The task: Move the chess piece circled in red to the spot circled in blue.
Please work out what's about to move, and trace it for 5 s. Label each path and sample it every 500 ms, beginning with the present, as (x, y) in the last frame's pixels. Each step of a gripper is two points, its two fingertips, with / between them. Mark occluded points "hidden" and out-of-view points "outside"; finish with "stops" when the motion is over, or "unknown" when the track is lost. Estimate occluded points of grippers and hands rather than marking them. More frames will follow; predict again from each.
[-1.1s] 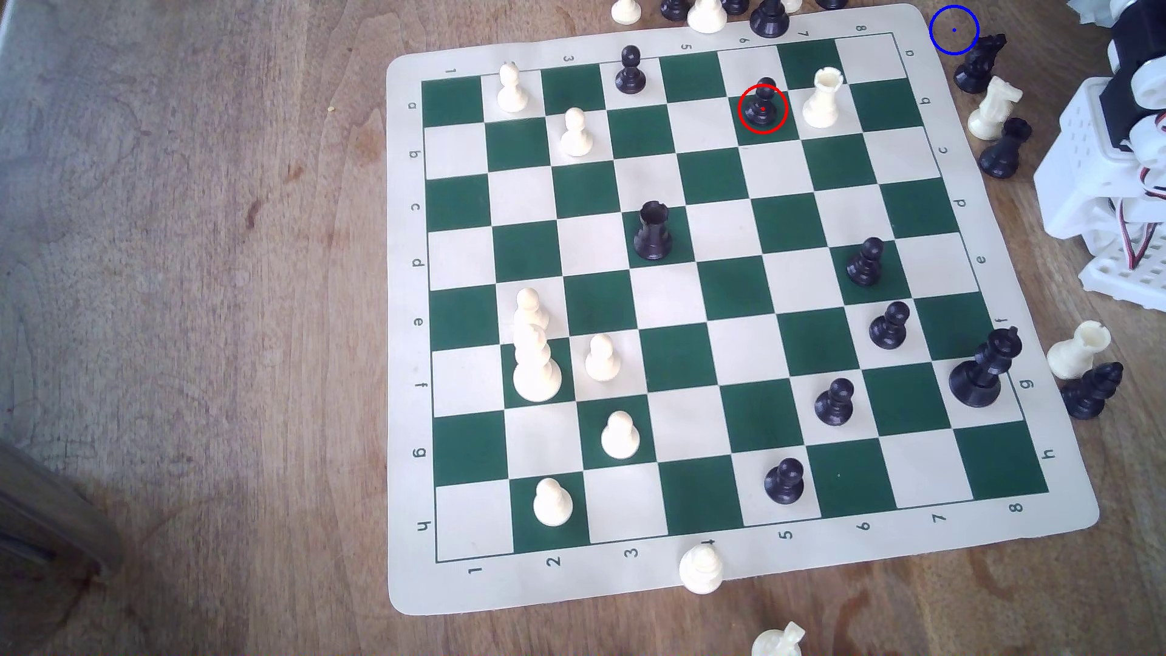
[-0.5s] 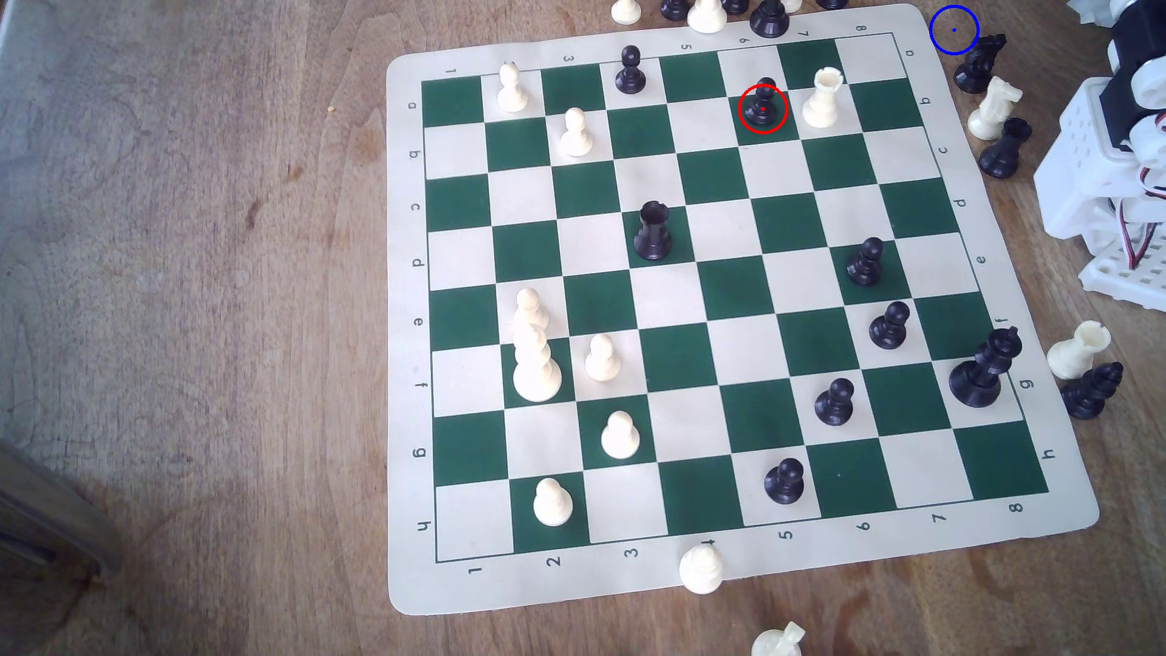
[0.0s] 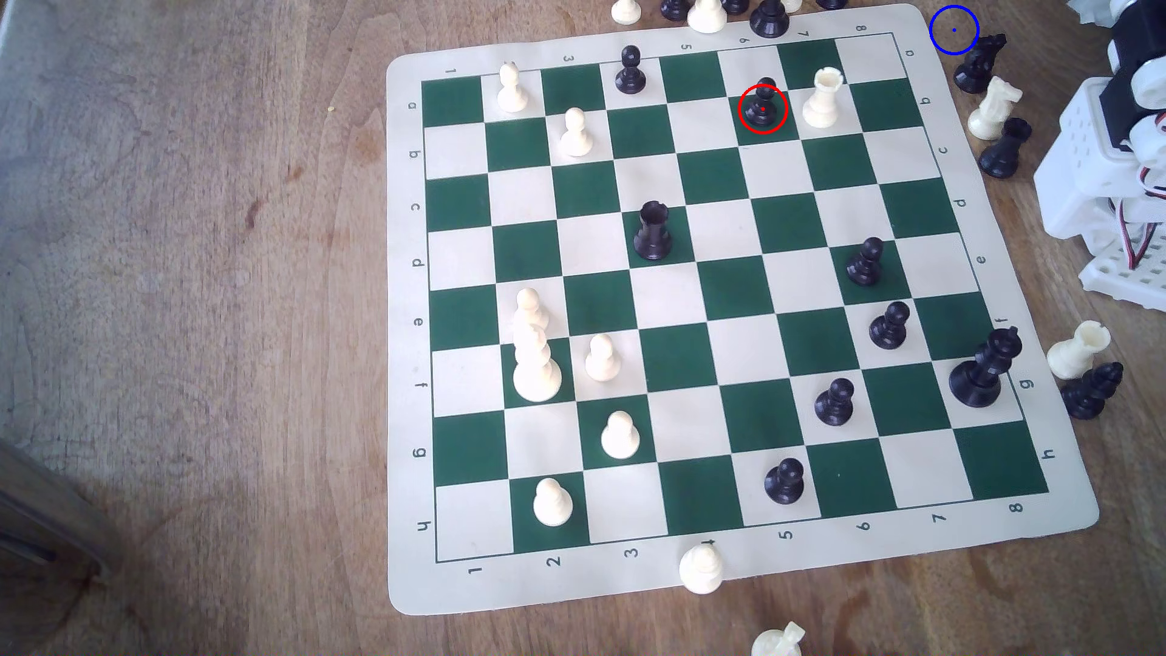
black pawn: (762, 104) (762, 104) (762, 104) (762, 104) (762, 104) (762, 104) (763, 104) (776, 49) (821, 12) (881, 12) (941, 11)
gripper: outside outside (774, 80)/(774, 69) (769, 85)/(772, 67) (749, 86)/(755, 64) (748, 97)/(753, 77) (755, 116)/(758, 104) (766, 98)/(768, 90) outside outside (937, 15)/(943, 9)

